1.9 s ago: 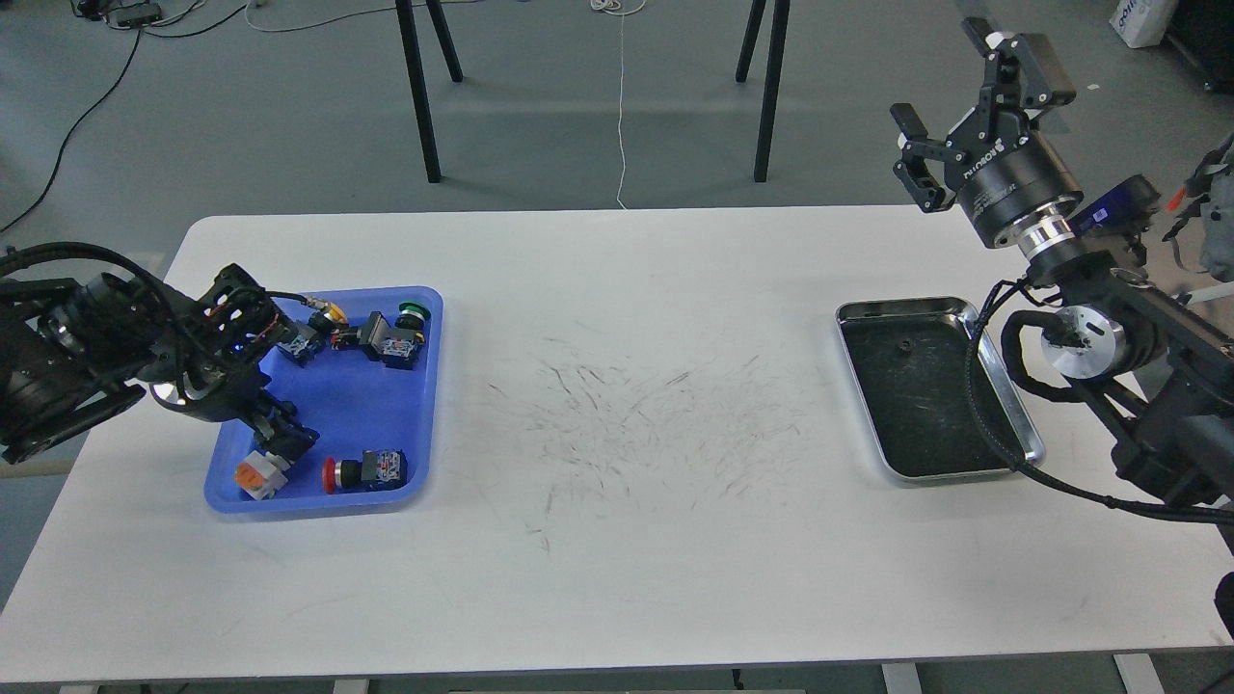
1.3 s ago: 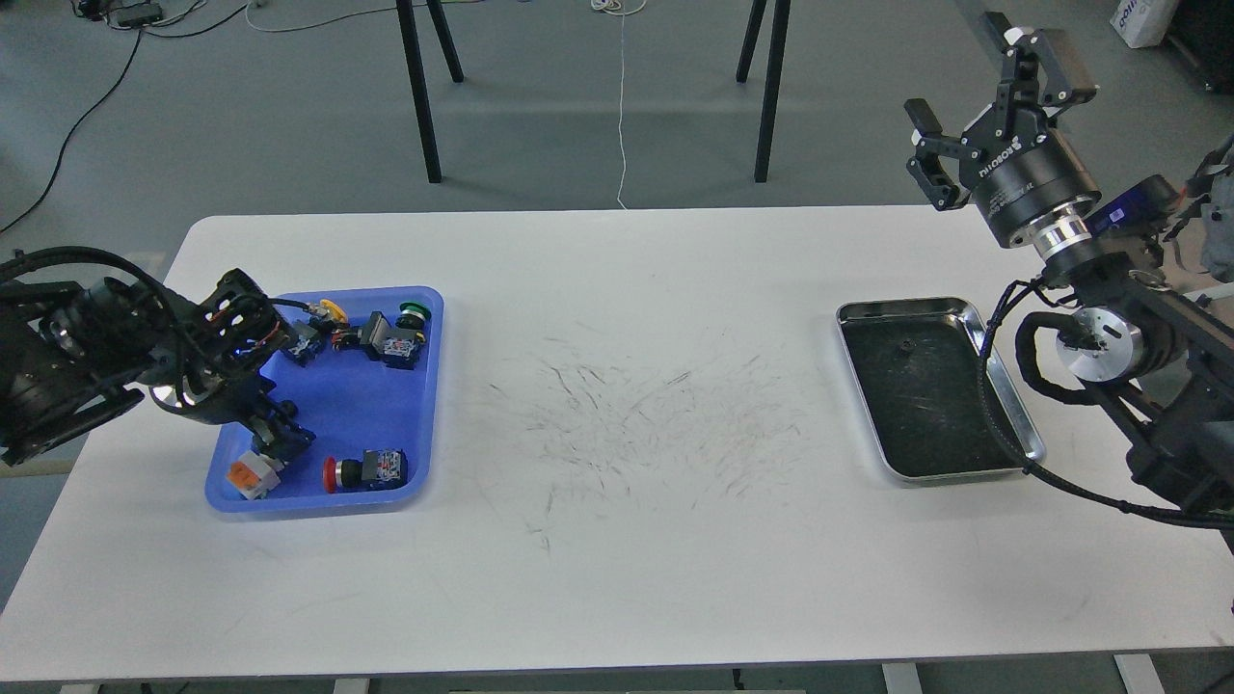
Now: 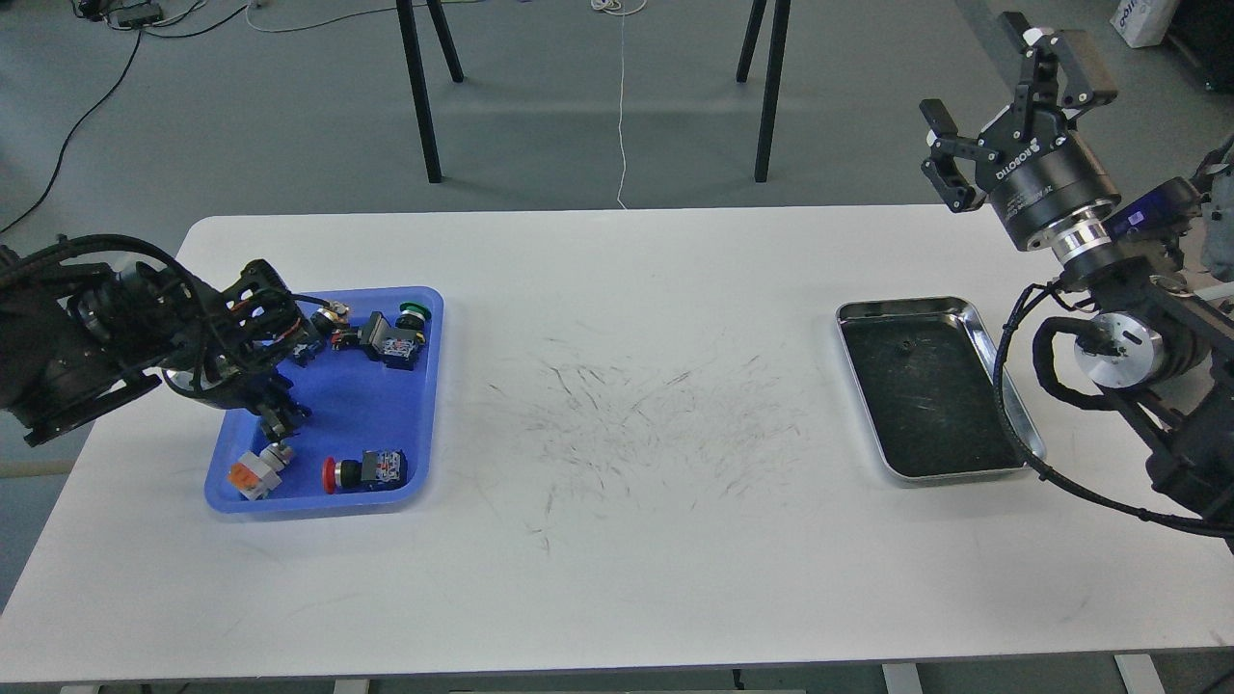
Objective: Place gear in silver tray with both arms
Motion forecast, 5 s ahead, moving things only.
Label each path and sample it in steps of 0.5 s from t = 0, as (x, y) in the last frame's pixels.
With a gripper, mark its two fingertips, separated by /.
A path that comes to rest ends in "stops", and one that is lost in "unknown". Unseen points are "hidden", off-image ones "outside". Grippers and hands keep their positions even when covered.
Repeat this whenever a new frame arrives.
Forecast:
small black gear: hidden hidden hidden hidden hidden hidden hidden (675, 423) (732, 447) (699, 427) (689, 428)
robot's left gripper: (300, 419)/(284, 393) (278, 426)/(265, 402) (284, 423)/(275, 404) (305, 408)/(298, 394) (337, 353)/(329, 339) (431, 320)/(420, 308) (577, 377)/(565, 367) (685, 428)/(673, 417) (742, 447)/(729, 434) (710, 427)/(696, 414) (699, 432)/(685, 419)
robot's right gripper: (1002, 18)/(928, 98) (1006, 14)/(930, 95) (1006, 18)/(930, 98) (1007, 23)/(932, 102) (1008, 26)/(933, 104) (1003, 31)/(930, 110) (996, 43)/(925, 121) (987, 59)/(919, 135) (986, 61)/(919, 136) stops

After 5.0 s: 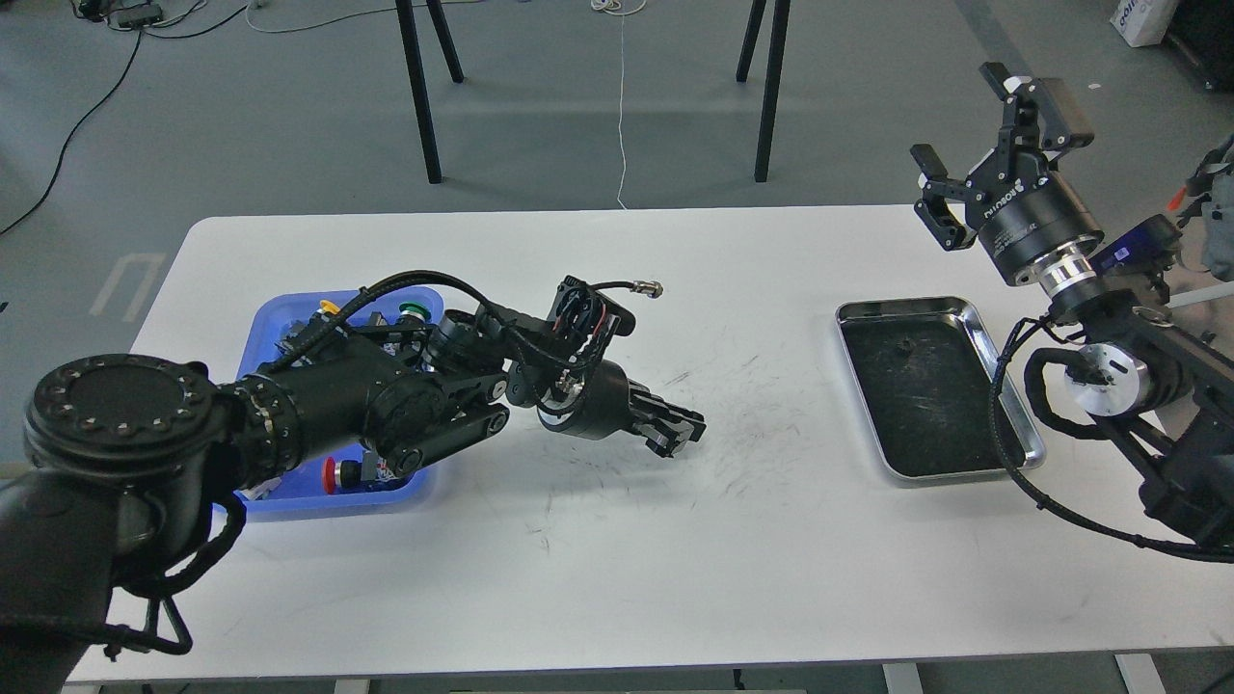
small black gear: (688, 428) (704, 462) (736, 470) (749, 470) (750, 470) (750, 470) (750, 470) (750, 470) (750, 470) (750, 470) hidden
robot's left gripper: (700, 433)/(685, 421) (713, 463)/(698, 450) (718, 486)/(697, 466) (764, 411)/(709, 384) (745, 186)/(685, 199) (621, 11)/(586, 75) (518, 36)/(511, 109) (463, 142)/(463, 209) (474, 150)/(471, 216) (486, 176)/(478, 239) (488, 192)/(476, 253)
robot's right gripper: (983, 69)/(918, 144) (983, 74)/(918, 148) (978, 84)/(915, 157) (961, 93)/(902, 166) (832, 178)/(817, 245) (780, 241)/(795, 294) (760, 285)/(796, 311) (766, 345)/(814, 349) (781, 383)/(831, 362) (755, 415)/(796, 369) (728, 456)/(754, 394)

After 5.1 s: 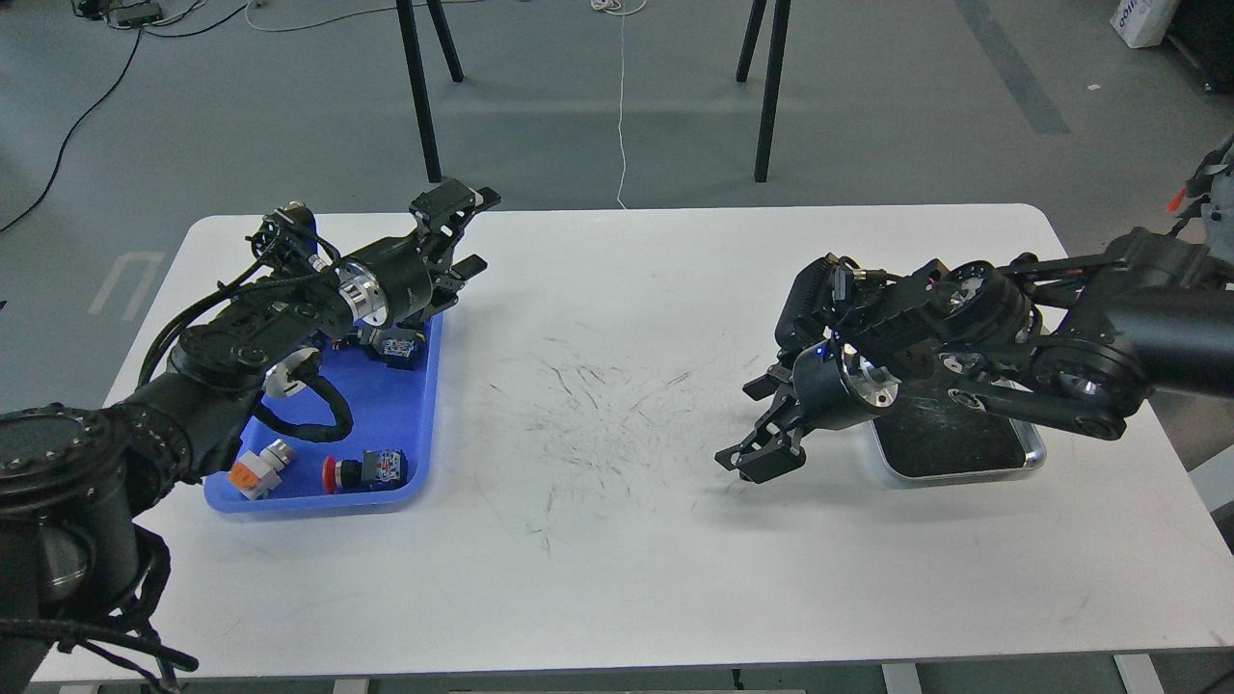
small black gear: hidden hidden hidden (750, 470) (750, 470) (750, 470) (748, 470) (747, 469) (787, 422) (852, 398) (922, 388)
robot's left gripper: (489, 197)/(477, 257) (490, 199)/(478, 259) (488, 198)/(475, 258) (495, 200)/(482, 260) (494, 205)/(482, 265) (494, 205)/(482, 265) (495, 205)/(482, 265) (496, 206)/(482, 265) (497, 207)/(483, 266) (505, 203)/(490, 262) (514, 205)/(498, 264)
robot's right gripper: (727, 463)/(752, 400) (724, 483)/(741, 422) (741, 492)/(752, 439) (738, 499)/(747, 453) (745, 502)/(753, 463) (762, 491)/(769, 462) (757, 481)/(760, 469) (746, 472)/(747, 470) (775, 428)/(776, 426) (859, 383)/(860, 381) (923, 387)/(925, 384)

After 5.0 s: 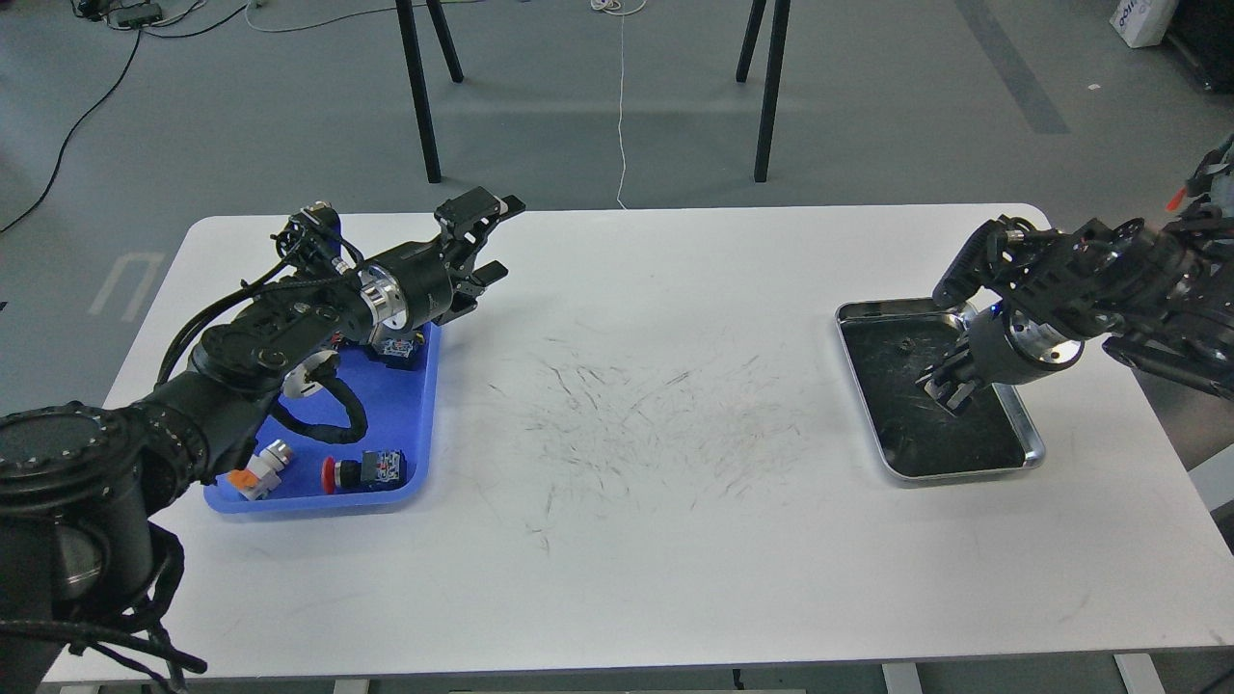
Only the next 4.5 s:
small black gear: (929, 387) (959, 405) (960, 409) (942, 429) stops
robot's left gripper: (514, 205)/(498, 264) (523, 210)/(506, 268) (526, 206)/(508, 264) (527, 204)/(509, 261) (535, 208)/(517, 265) (539, 203)/(522, 261) (528, 193)/(511, 252) (514, 171)/(503, 233) (456, 127)/(463, 196) (428, 109)/(453, 180)
robot's right gripper: (929, 388)/(931, 385) (962, 406)/(965, 403) (955, 418)/(977, 392) (943, 422)/(986, 377) (936, 373)/(994, 337) (910, 270)/(972, 257) (926, 177)/(986, 186) (914, 125)/(941, 175) (952, 87)/(933, 159) (968, 52)/(905, 122)

